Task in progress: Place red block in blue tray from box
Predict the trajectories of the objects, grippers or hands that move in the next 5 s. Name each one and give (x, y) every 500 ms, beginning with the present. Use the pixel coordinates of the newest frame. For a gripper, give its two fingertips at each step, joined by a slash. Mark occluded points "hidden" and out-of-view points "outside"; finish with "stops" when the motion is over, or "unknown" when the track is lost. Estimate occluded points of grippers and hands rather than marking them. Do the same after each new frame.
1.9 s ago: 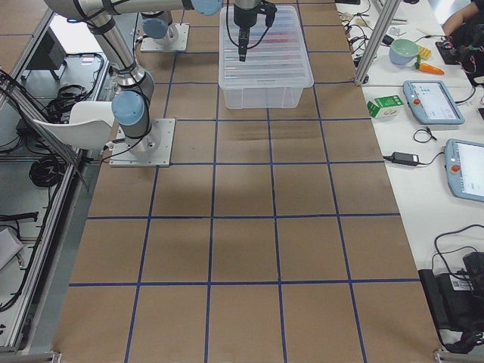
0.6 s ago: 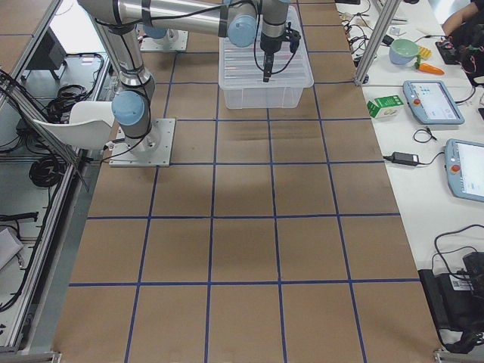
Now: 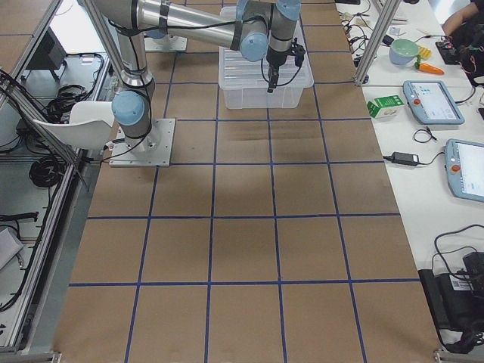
clear plastic box lid: (264, 43) (264, 44) (264, 45) (264, 48) (265, 51) (265, 56) (266, 60) (266, 63) (266, 66) stops
robot's left gripper: outside outside outside outside outside outside outside outside outside outside outside/(252, 2)
robot's right gripper: (270, 77)/(270, 92) (271, 81)/(271, 96) (272, 84)/(272, 99) (273, 90)/(273, 104) (275, 93)/(275, 109) (277, 101)/(277, 117) (277, 105)/(278, 121) (277, 109)/(279, 126) (278, 112)/(280, 129) stops

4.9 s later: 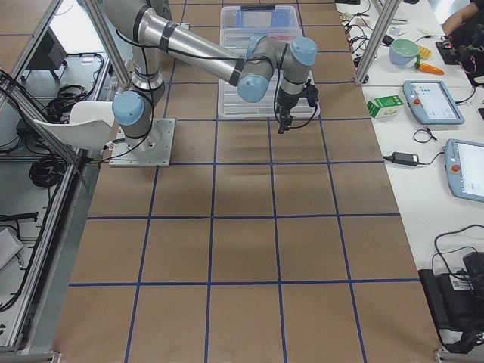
robot's left gripper: outside (255, 3)/(247, 11) (254, 14)/(246, 20) (254, 23)/(245, 28) (252, 27)/(243, 33) (252, 32)/(243, 38) (252, 36)/(244, 41) (253, 38)/(245, 43) (258, 39)/(250, 44) (257, 41)/(250, 47) (255, 44)/(250, 48)
robot's right gripper: (278, 116)/(281, 133) (280, 109)/(283, 126) (268, 89)/(269, 106) (250, 67)/(250, 83) (244, 57)/(242, 72) (242, 52)/(241, 67) stops

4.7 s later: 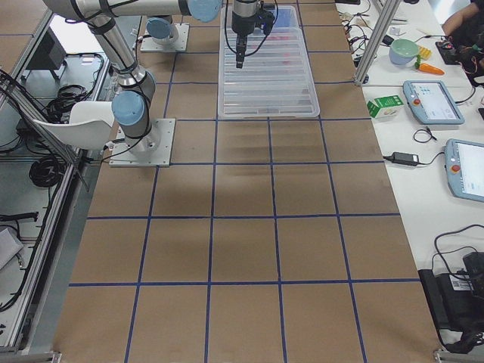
robot's left gripper: (256, 42)/(249, 47) (255, 44)/(250, 48) (255, 44)/(252, 46) (258, 39)/(255, 41) (258, 26)/(256, 29) outside outside (262, 5)/(262, 7) (262, 17)/(262, 19) (263, 4)/(264, 10) outside
robot's right gripper: (241, 52)/(239, 68) (241, 52)/(239, 68) (241, 52)/(239, 68) (241, 52)/(239, 68) (241, 53)/(240, 68) (242, 52)/(240, 68) (242, 53)/(240, 68) (242, 53)/(240, 68) (242, 54)/(240, 69) (243, 54)/(241, 69) (247, 61)/(245, 77)

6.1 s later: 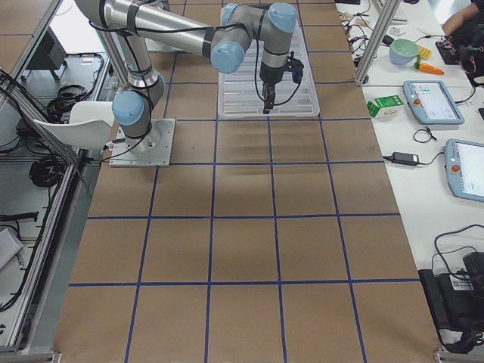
clear plastic box lid: (266, 69) (266, 69) (266, 69) (266, 67) (266, 65) (265, 63) (265, 57) (264, 51) (264, 47) stops
robot's right gripper: (265, 97)/(266, 114) (271, 113)/(273, 131) (271, 122)/(273, 140) (269, 124)/(272, 141) (269, 121)/(271, 139) (269, 116)/(271, 134) (269, 108)/(270, 124) (269, 98)/(269, 114) (268, 93)/(268, 109) (268, 92)/(268, 108) (271, 89)/(271, 104)

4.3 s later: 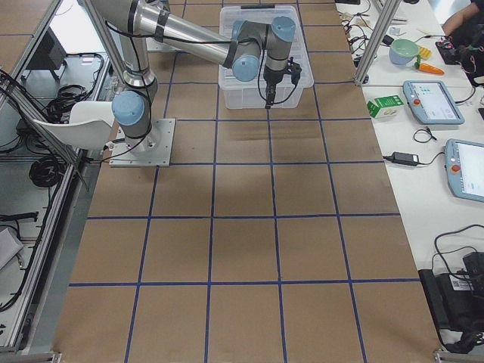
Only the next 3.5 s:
robot's right gripper: (268, 93)/(268, 108) (270, 91)/(269, 107) (267, 78)/(267, 94) (252, 58)/(252, 74) (242, 51)/(242, 66) (239, 53)/(238, 68) stops

